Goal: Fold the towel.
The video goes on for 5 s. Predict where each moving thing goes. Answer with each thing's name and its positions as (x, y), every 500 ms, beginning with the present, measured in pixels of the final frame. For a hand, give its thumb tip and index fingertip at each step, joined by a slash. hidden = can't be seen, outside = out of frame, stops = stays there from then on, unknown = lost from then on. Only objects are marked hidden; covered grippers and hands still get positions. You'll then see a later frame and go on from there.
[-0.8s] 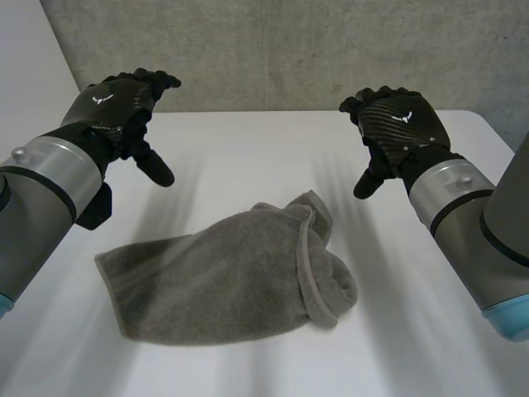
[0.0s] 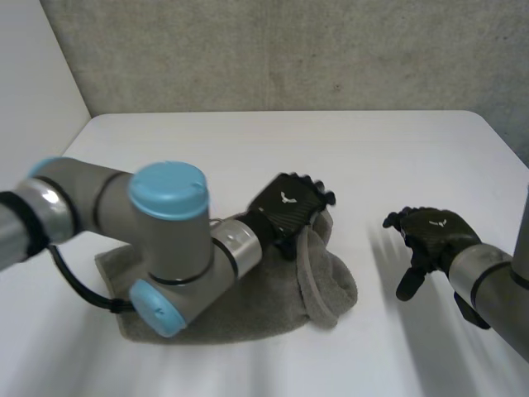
gray towel: (236, 274) (229, 258) (238, 172) (254, 149) (256, 184) (254, 109) (248, 33) (269, 145) (282, 200) (273, 204) (255, 200)
left robot hand: (289, 255)/(332, 201) (270, 215)/(297, 177) (229, 112)/(241, 89) (200, 134)/(211, 112) (194, 205)/(206, 182) (178, 93)/(189, 81) (165, 12)/(174, 0) (190, 158)/(202, 137) (197, 201)/(212, 174) (199, 165)/(216, 134) (199, 141)/(214, 108)
right robot hand: (403, 296)/(386, 224) (356, 252)/(344, 204) (335, 131)/(328, 105) (336, 136)/(326, 111) (325, 205)/(313, 181) (349, 100)/(339, 80) (360, 43)/(349, 23) (358, 174)/(344, 127) (397, 228)/(385, 178) (392, 252)/(383, 206) (378, 230)/(369, 196)

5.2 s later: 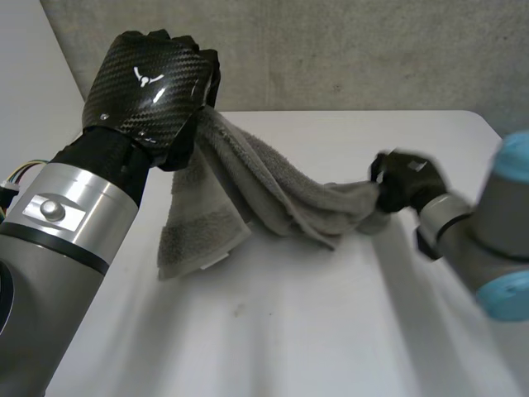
gray towel: (248, 198) (293, 239) (293, 246) (293, 246) (291, 245) (289, 244) (280, 224) (270, 204) (268, 194) (276, 198) (276, 200)
left robot hand: (197, 136)/(210, 103) (201, 208)/(214, 184) (182, 223)/(193, 201) (183, 229)/(193, 208) (183, 230)/(195, 209) (184, 232)/(196, 210) (181, 235)/(193, 214) (177, 239)/(190, 217) (168, 241)/(182, 214) (151, 241)/(166, 203) (144, 245)/(157, 214)
right robot hand: (382, 205)/(374, 180) (369, 179)/(360, 160) (396, 226)/(382, 174) (369, 265)/(355, 226) (395, 228)/(382, 198) (420, 190)/(409, 170) (407, 200)/(395, 178) (394, 211)/(382, 185) (401, 220)/(390, 195) (438, 227)/(430, 207) (434, 232)/(426, 212)

